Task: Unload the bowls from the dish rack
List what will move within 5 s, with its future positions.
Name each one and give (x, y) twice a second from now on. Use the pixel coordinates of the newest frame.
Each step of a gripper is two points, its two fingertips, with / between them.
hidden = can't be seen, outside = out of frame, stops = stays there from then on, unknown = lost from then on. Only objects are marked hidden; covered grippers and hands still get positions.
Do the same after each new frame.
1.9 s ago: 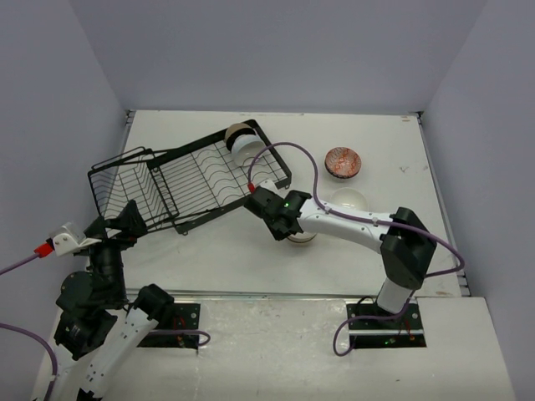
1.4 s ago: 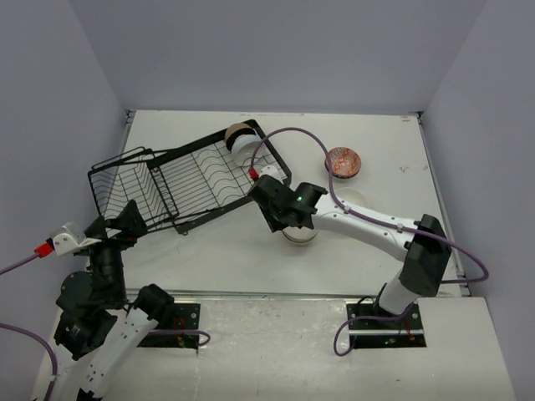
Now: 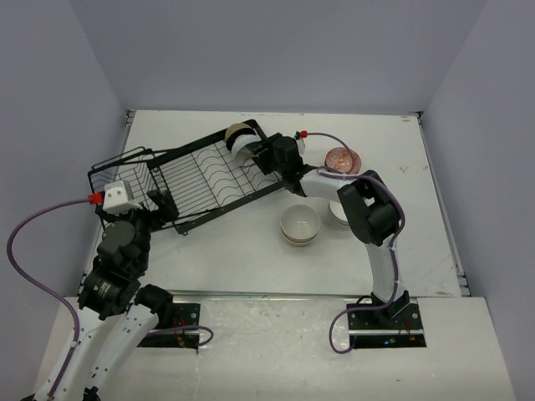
white bowl: (247, 150) (247, 150) (247, 150) (246, 149) (245, 149) (246, 149) (247, 150) (245, 147) (242, 146) (257, 140) (283, 136)
robot's right gripper: (248, 145)/(254, 157) (246, 143)/(249, 152) (251, 148)/(254, 157) (249, 140)/(252, 148) (243, 132)/(245, 137) (241, 136)/(242, 139) (242, 140)/(242, 142) (241, 139)/(242, 140) (239, 135)/(239, 136) (241, 131)/(242, 132) (275, 132)/(276, 133)

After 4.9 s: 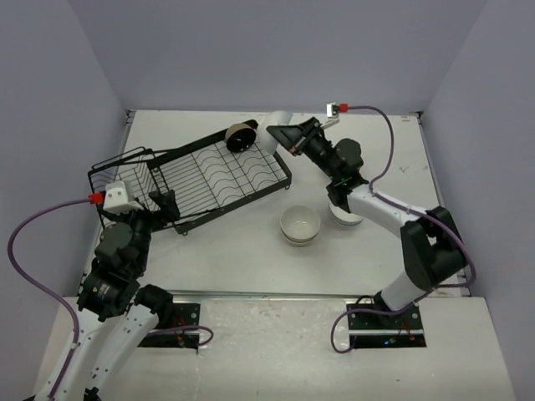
white bowl: (274, 131) (338, 164) (346, 204) (353, 198) (353, 202) stops
robot's left gripper: (139, 197)/(172, 190) (138, 198)/(171, 190) (137, 198)/(170, 190) (134, 198)/(167, 191) (134, 199)/(166, 191) (134, 199)/(166, 191) (134, 199)/(166, 191) (134, 199)/(166, 191) (139, 197)/(171, 191) (183, 172)/(216, 173) (165, 171)/(200, 170)
robot's right gripper: (269, 127)/(269, 127) (327, 164)/(328, 164) (339, 193)/(341, 193) (339, 197)/(340, 197) (337, 204)/(339, 203) (332, 203)/(341, 202) (335, 206)/(338, 205) (334, 210)/(339, 209) (331, 203)/(343, 201) (330, 188)/(354, 187) (279, 157)/(298, 166)

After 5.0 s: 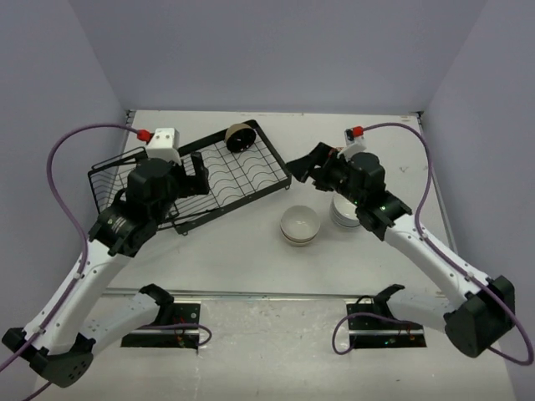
tan bowl with black interior: (240, 138) (240, 138) (240, 138) (240, 138) (238, 137) (234, 136) (229, 135) (225, 129) (234, 125) (273, 155) (322, 193)
robot's left gripper: (171, 171)/(206, 171) (151, 200)/(185, 196) (148, 198)/(182, 194) (152, 198)/(185, 195) (153, 198)/(186, 195) (154, 198)/(187, 195) (154, 198)/(187, 195) (153, 197)/(186, 195) (146, 198)/(180, 194) (140, 199)/(174, 193) (137, 199)/(170, 193)
robot's right gripper: (287, 164)/(307, 171) (243, 126)/(256, 145) (236, 127)/(244, 141) (231, 126)/(235, 132) (232, 128)/(232, 129) (231, 130)/(231, 130) (225, 132)/(225, 132) (222, 123)/(222, 123) (230, 121)/(230, 121) (272, 162)/(272, 162) (314, 199)/(315, 198)

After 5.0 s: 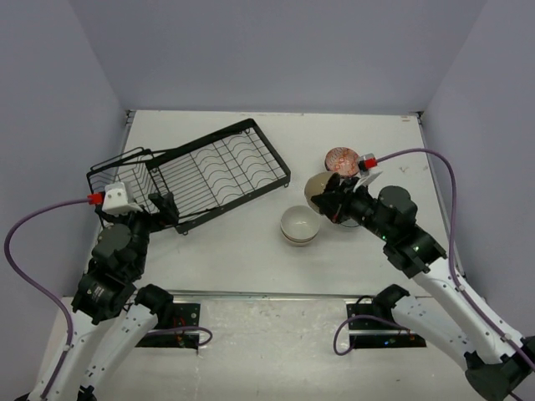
tan bowl with black interior: (322, 192) (320, 202) (310, 208) (306, 212) (304, 215) (302, 219) stops
robot's left gripper: (137, 199)/(170, 193) (135, 200)/(169, 192) (134, 200)/(167, 193) (135, 201)/(169, 194) (135, 201)/(169, 194) (134, 201)/(168, 194) (134, 201)/(168, 194) (134, 201)/(167, 194) (133, 202)/(166, 194) (120, 201)/(155, 188) (111, 206)/(146, 193)
robot's right gripper: (314, 197)/(314, 196) (309, 207)/(310, 206) (295, 218)/(296, 218) (296, 223)/(297, 222) (291, 225)/(292, 224) (290, 225)/(292, 224) (287, 229)/(292, 226) (287, 232)/(290, 229) (287, 226)/(295, 221) (365, 193)/(395, 194) (418, 220)/(452, 230)

